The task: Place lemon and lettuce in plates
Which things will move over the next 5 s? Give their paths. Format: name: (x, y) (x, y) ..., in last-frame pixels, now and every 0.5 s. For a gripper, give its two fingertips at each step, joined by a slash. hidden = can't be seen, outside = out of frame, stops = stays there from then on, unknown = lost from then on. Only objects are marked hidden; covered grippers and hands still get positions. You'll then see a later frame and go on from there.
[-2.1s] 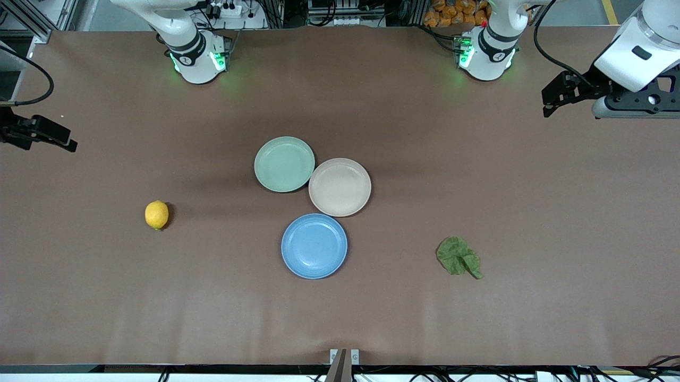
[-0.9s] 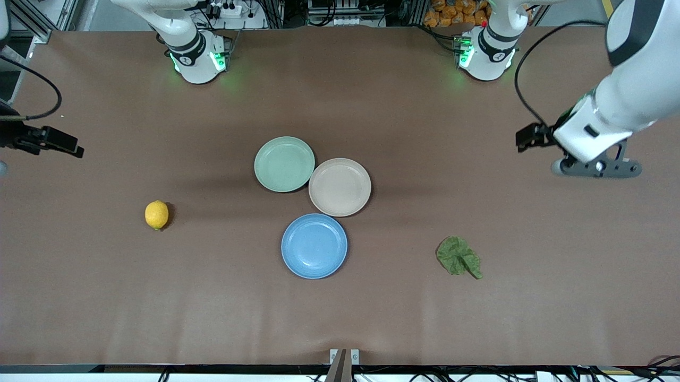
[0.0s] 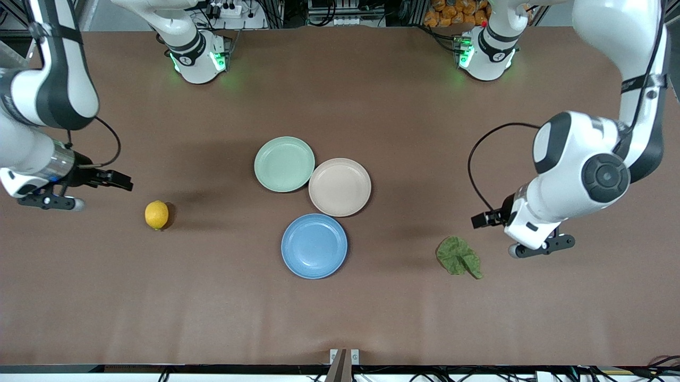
yellow lemon: (156, 215) (156, 215) (156, 215) (156, 215) (156, 217) (161, 219) (176, 224) (225, 230) (270, 235) (291, 236) (297, 238)
green lettuce leaf: (459, 257) (459, 257) (459, 257) (459, 257) (459, 257) (460, 257) (462, 258) (467, 253) (471, 242) (453, 222) (414, 208)
robot's left gripper: (477, 226)/(509, 218) (466, 250)/(493, 238) (457, 252)/(482, 239) (456, 260)/(479, 245) (453, 265)/(476, 250) (447, 266)/(470, 252) (455, 266)/(465, 260) (463, 261)/(464, 261) (469, 249)/(471, 248) (447, 232)/(448, 231) (398, 209)/(399, 209)
robot's right gripper: (99, 184)/(130, 187) (120, 196)/(149, 198) (135, 206)/(162, 208) (142, 211)/(169, 213) (147, 213)/(172, 215) (153, 215)/(170, 216) (173, 219)/(190, 221) (217, 224)/(234, 228) (270, 228)/(287, 233) (289, 229)/(306, 233) (294, 233)/(311, 237)

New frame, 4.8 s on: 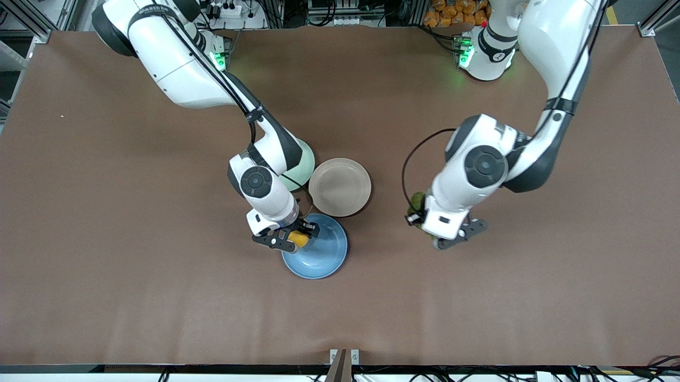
green lettuce leaf: (424, 210) (393, 203) (363, 197) (333, 190) stops
robot's left gripper: (417, 219)/(418, 219) (369, 193)/(370, 193) (344, 193)/(345, 192) (337, 191)/(338, 191) (326, 191)/(341, 188) (327, 202)/(354, 194) (369, 226)/(397, 216) (428, 244)/(458, 234) (472, 247)/(503, 239) (487, 216)/(519, 211) (502, 191)/(539, 188)
robot's right gripper: (294, 231)/(311, 236) (288, 236)/(310, 243) (280, 239)/(307, 247) (237, 234)/(267, 243) (191, 225)/(224, 231) (133, 212)/(168, 214) (84, 202)/(123, 202) (60, 186)/(102, 186) (41, 168)/(86, 169) (30, 160)/(77, 162) (33, 159)/(79, 161)

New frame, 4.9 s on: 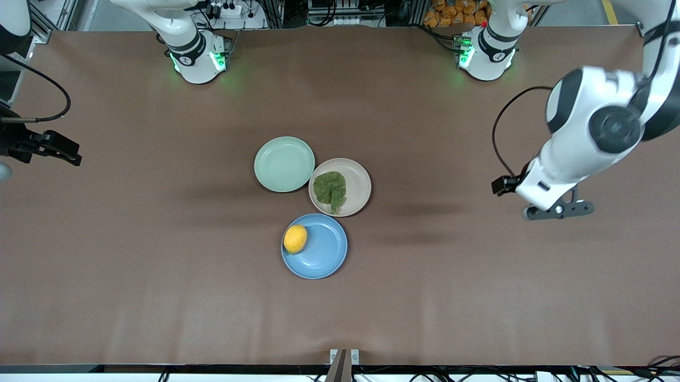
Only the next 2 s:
robot's left gripper: (499, 194)/(535, 190) (520, 175)/(561, 173) (534, 134)/(580, 137) (547, 125)/(594, 129) (548, 125)/(595, 129)

